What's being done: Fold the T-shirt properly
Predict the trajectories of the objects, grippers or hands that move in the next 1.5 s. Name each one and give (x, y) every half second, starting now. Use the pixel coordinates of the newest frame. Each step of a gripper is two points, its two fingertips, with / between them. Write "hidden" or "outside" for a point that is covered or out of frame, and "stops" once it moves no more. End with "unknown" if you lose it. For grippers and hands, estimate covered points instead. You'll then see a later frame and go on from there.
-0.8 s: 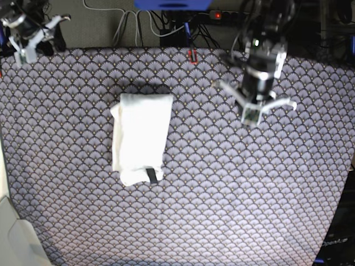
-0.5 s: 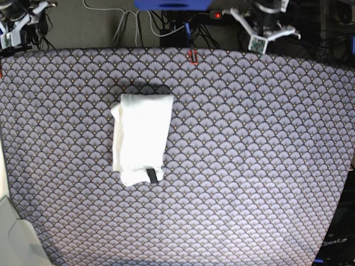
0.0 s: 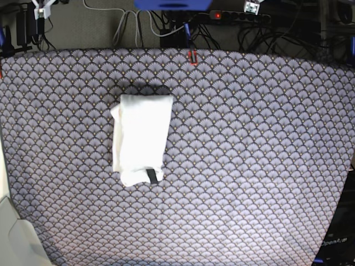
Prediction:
robot's left gripper: outside (229, 2)/(229, 2) (226, 10)/(226, 10) (236, 13)/(236, 13)
robot's right gripper: (68, 1)/(59, 1) outside (123, 1)/(115, 3) (129, 1)/(121, 3)

